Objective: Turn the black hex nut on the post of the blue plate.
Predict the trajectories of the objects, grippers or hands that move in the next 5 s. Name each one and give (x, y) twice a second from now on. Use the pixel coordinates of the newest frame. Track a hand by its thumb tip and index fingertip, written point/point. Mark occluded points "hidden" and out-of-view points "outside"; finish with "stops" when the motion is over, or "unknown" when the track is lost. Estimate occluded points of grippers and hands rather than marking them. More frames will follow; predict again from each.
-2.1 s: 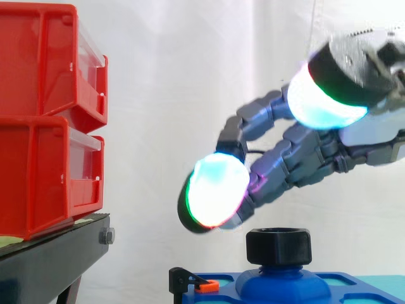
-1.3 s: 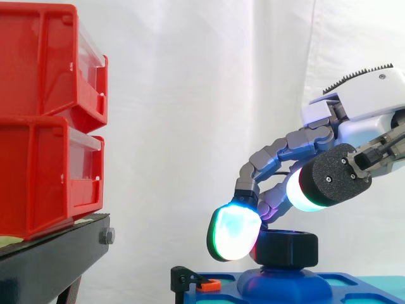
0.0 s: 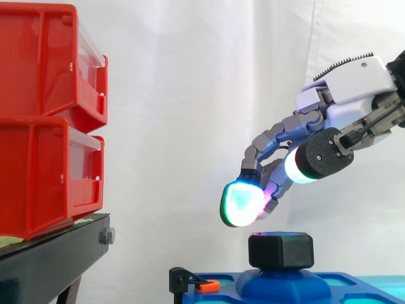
five-fingered robot hand: (290, 172)/(238, 223) (263, 176)/(202, 226) (272, 171)/(199, 238) (301, 208)/(227, 268) (308, 216)/(232, 271) (307, 215)/(229, 262) (304, 206)/(236, 255) (296, 180)/(225, 241) (288, 154)/(214, 227) (290, 149)/(213, 225) (307, 175)/(227, 242)

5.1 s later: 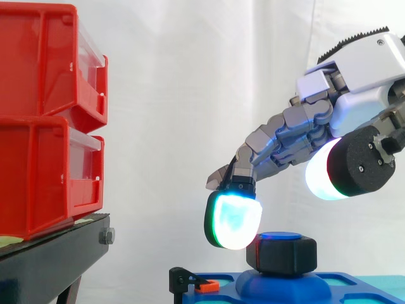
five-fingered robot hand: (311, 180)/(230, 245) (296, 178)/(229, 255) (293, 167)/(231, 240) (290, 157)/(233, 225) (282, 134)/(219, 208) (278, 128)/(208, 210) (283, 159)/(220, 241) (286, 167)/(229, 243) (290, 174)/(237, 244) (288, 147)/(236, 215) (308, 178)/(220, 219)

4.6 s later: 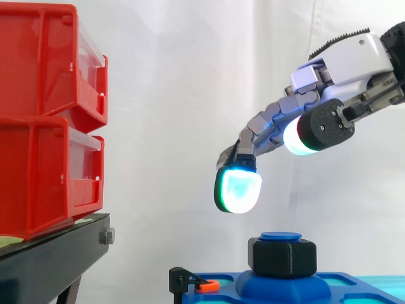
five-fingered robot hand: (288, 141)/(236, 210) (313, 187)/(216, 221) (314, 225)/(211, 244) (313, 236)/(214, 252) (311, 229)/(221, 252) (310, 222)/(228, 251) (311, 211)/(225, 240) (314, 207)/(219, 235) (325, 221)/(224, 258) (327, 220)/(230, 270) (324, 217)/(229, 266)

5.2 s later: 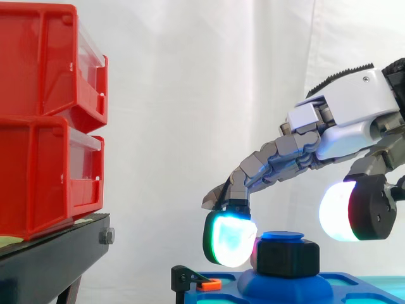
five-fingered robot hand: (323, 215)/(228, 263) (322, 213)/(232, 259) (317, 203)/(232, 250) (310, 210)/(217, 240) (308, 235)/(213, 253) (305, 254)/(216, 266) (304, 263)/(221, 272) (304, 266)/(225, 274) (302, 267)/(227, 274) (302, 268)/(228, 275) (295, 244)/(217, 257)

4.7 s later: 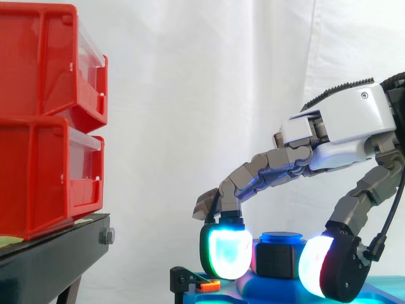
five-fingered robot hand: (302, 268)/(228, 275) (290, 228)/(209, 246) (295, 193)/(209, 224) (372, 165)/(295, 201) (404, 138)/(341, 181) (404, 119)/(351, 177) (404, 115)/(346, 170) (404, 115)/(343, 171) (404, 114)/(341, 169) (404, 113)/(339, 168) (404, 113)/(338, 167)

